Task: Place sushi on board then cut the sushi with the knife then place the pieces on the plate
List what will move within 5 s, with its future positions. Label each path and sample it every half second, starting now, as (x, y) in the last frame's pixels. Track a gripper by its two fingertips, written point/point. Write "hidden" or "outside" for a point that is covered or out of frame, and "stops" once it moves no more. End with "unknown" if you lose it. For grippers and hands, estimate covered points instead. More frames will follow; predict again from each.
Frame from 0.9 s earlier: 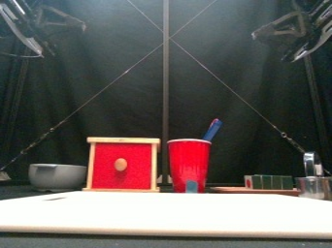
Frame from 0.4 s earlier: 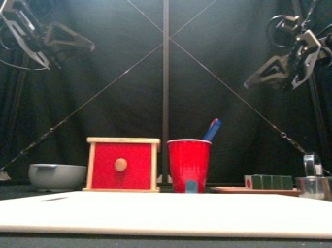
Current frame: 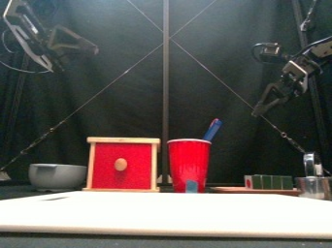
green toy sushi roll: (269, 182) (269, 182) (269, 182) (269, 182) (269, 182) (268, 182) (265, 175) (260, 160) (255, 147) (245, 142) (228, 149)
robot's left gripper: (86, 56)/(86, 55) (90, 65)/(90, 65) (91, 67)/(91, 67) (91, 68)/(91, 68) (92, 68)/(92, 68) (92, 69)/(92, 69) (92, 70)/(92, 69) (92, 70)/(92, 70) (92, 70)/(92, 70) (90, 74)/(90, 73) (88, 77)/(87, 77)
robot's right gripper: (251, 116)/(251, 117) (255, 134)/(254, 136) (260, 155)/(256, 156) (264, 170)/(259, 170) (261, 179)/(255, 179) (263, 184)/(257, 183) (263, 184)/(258, 183) (252, 151)/(251, 158) (246, 138)/(252, 151) (242, 130)/(255, 149) (205, 136)/(227, 154)

